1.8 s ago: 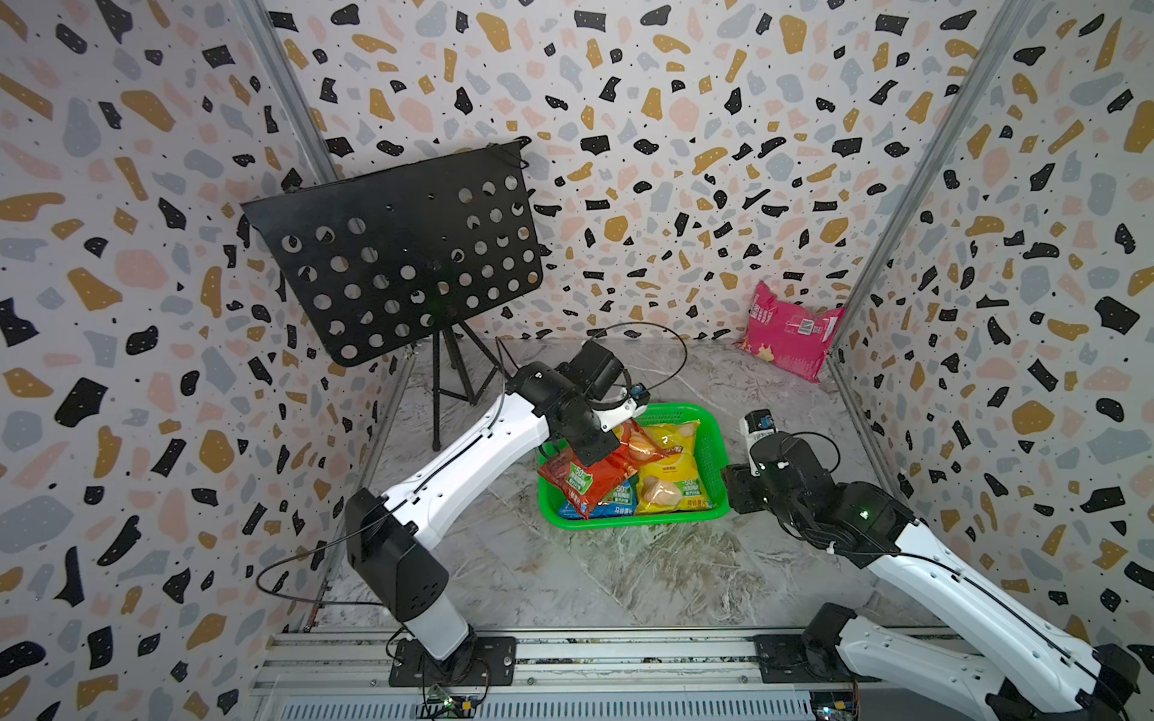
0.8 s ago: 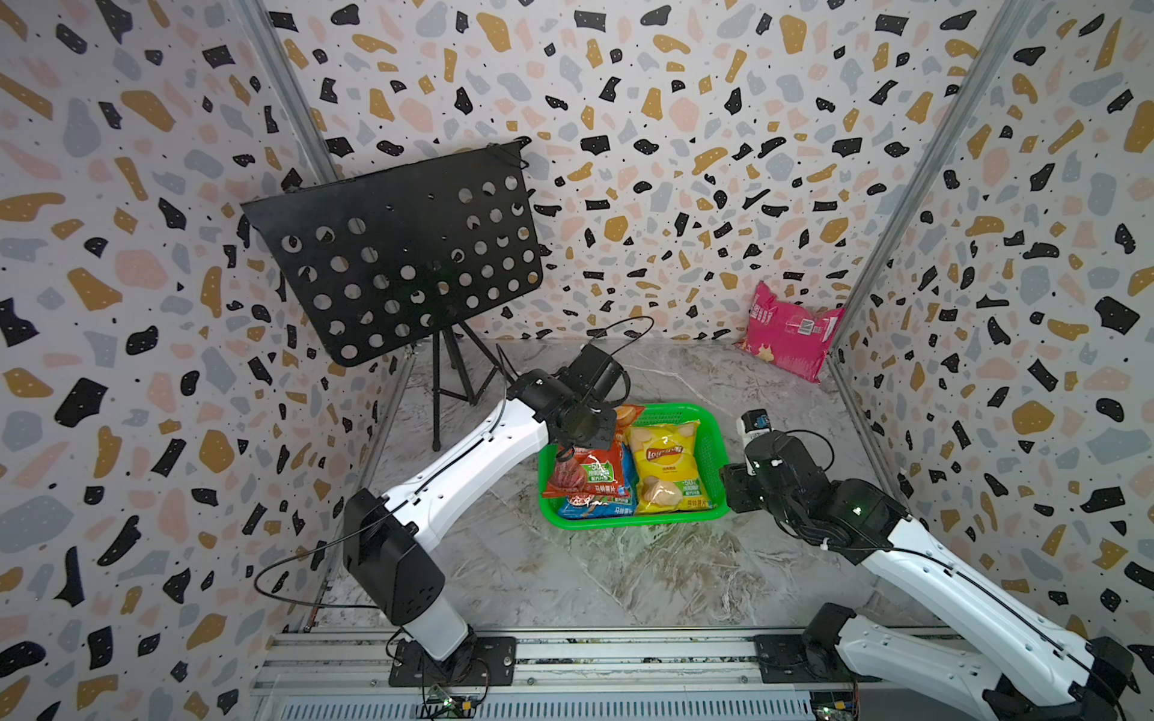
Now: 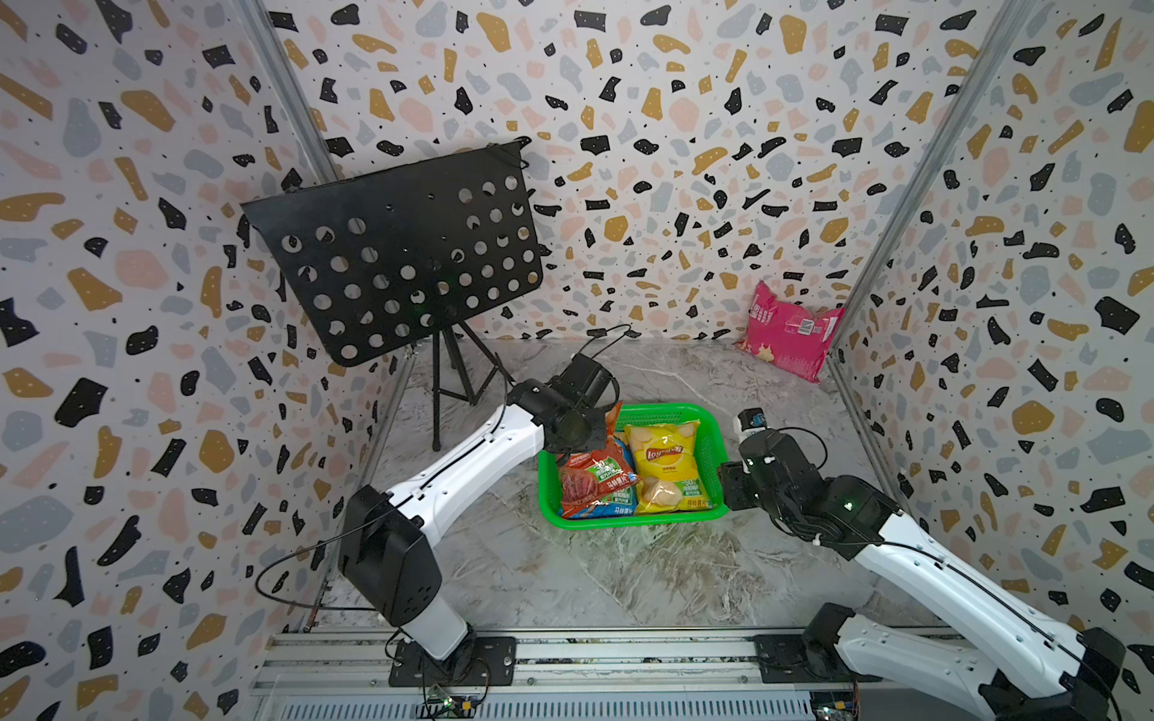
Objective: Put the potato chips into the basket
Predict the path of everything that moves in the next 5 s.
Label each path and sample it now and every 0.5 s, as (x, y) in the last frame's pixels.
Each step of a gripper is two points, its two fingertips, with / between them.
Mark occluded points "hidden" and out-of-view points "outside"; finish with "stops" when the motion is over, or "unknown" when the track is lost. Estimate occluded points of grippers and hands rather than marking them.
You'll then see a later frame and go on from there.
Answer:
robot's left gripper: (585, 439)/(586, 439) (566, 422)/(605, 425) (572, 415)/(609, 447) (580, 438)/(604, 477) (578, 449)/(592, 491) (575, 428)/(590, 475) (514, 452)/(549, 490) (490, 475)/(530, 501) stops
robot's right gripper: (716, 469)/(741, 467) (712, 468)/(738, 465) (705, 470)/(730, 466) (702, 470)/(728, 466) (699, 473)/(725, 469) (697, 458)/(722, 456) (746, 405)/(768, 415) (681, 431)/(690, 434) (655, 472)/(664, 471) (634, 491)/(644, 488) (651, 480)/(667, 473)

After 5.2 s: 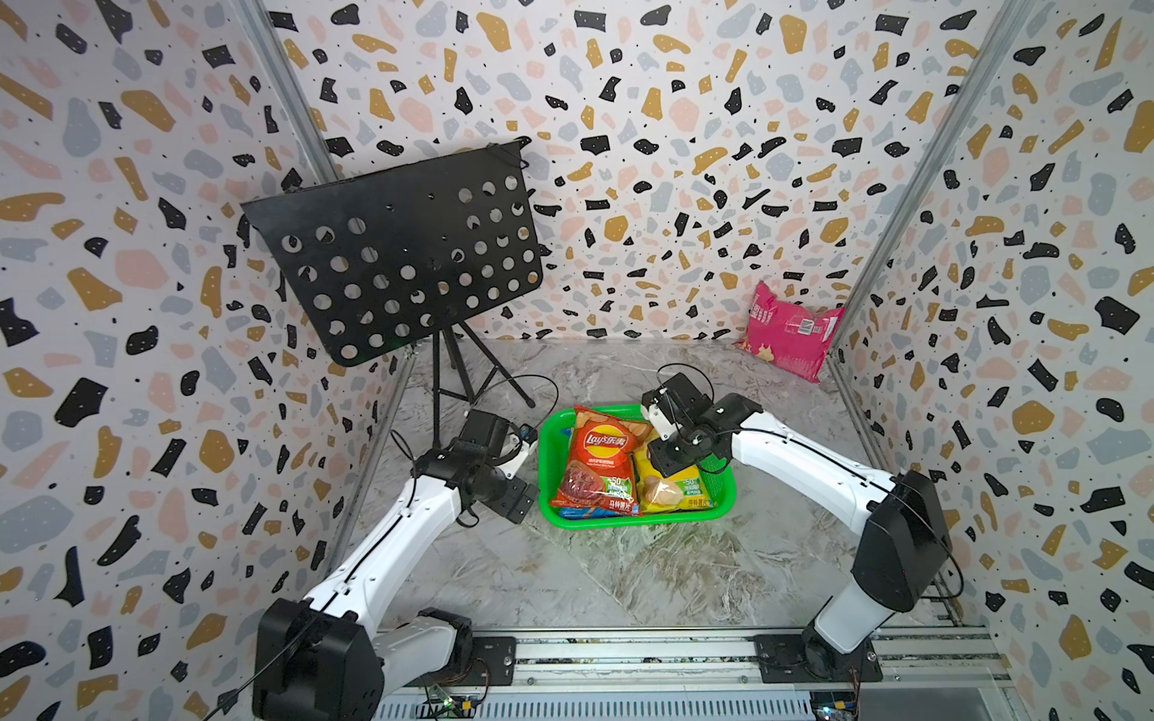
pink chip bag: (790, 332) (790, 332) (790, 332) (790, 332) (790, 332) (790, 332) (789, 332) (787, 335) (787, 351) (778, 392) (808, 409)
robot's right gripper: (649, 464)/(665, 458) (626, 471)/(640, 465) (632, 471)/(649, 464) (702, 414)/(728, 412) (783, 351)/(805, 364) (819, 313)/(843, 331) (825, 304)/(849, 322) (822, 318)/(831, 324) (823, 338)/(823, 338) (814, 379)/(814, 379) (870, 405)/(871, 406)

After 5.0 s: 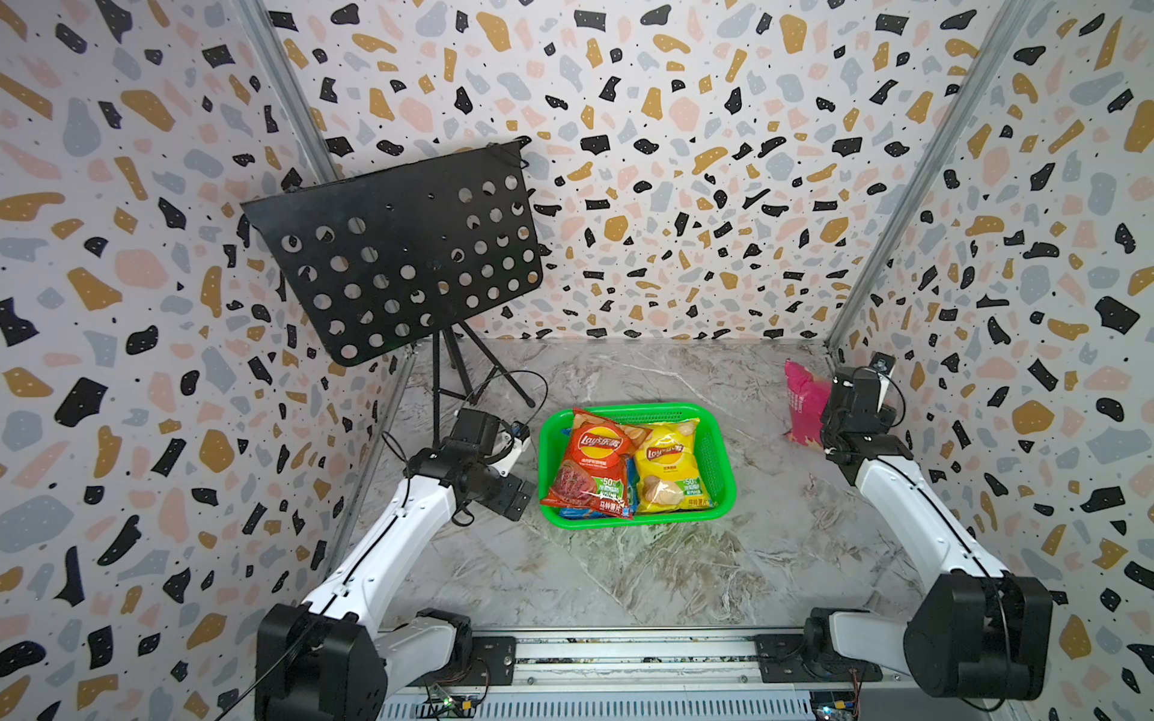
pink chip bag: (810, 407) (786, 433) (771, 441) (766, 445) (759, 444) (758, 451) (763, 450) (766, 447) (745, 436) (673, 440) (666, 450)
robot's right gripper: (867, 405)/(867, 405) (832, 441)/(840, 446) (778, 463)/(791, 472) (774, 441)/(799, 453) (777, 433)/(803, 447) (763, 448)/(785, 461) (775, 442)/(787, 448) (794, 442)/(794, 442) (764, 428)/(764, 428) (698, 428)/(699, 428) (649, 458)/(668, 454)

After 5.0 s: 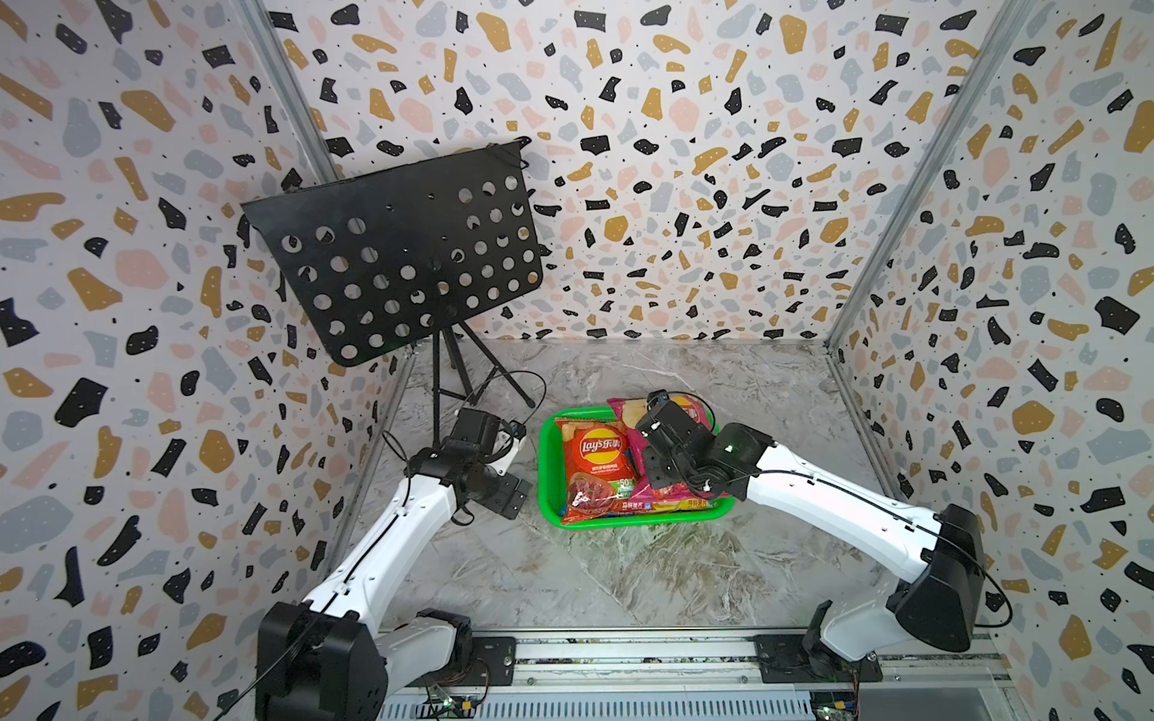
robot's left gripper: (480, 476)/(522, 498) (480, 476)/(522, 498) (480, 476)/(522, 498) (480, 476)/(522, 498) (478, 471)/(521, 494) (463, 455)/(509, 468) (464, 455)/(509, 459) stops
robot's right gripper: (647, 459)/(667, 455) (670, 434)/(698, 428) (670, 431)/(693, 424) (660, 446)/(684, 440) (673, 426)/(700, 420) (754, 440)/(788, 444) (758, 436)/(808, 442) (755, 445)/(803, 442) (756, 452)/(802, 450) (741, 423)/(783, 419) (741, 451)/(783, 447)

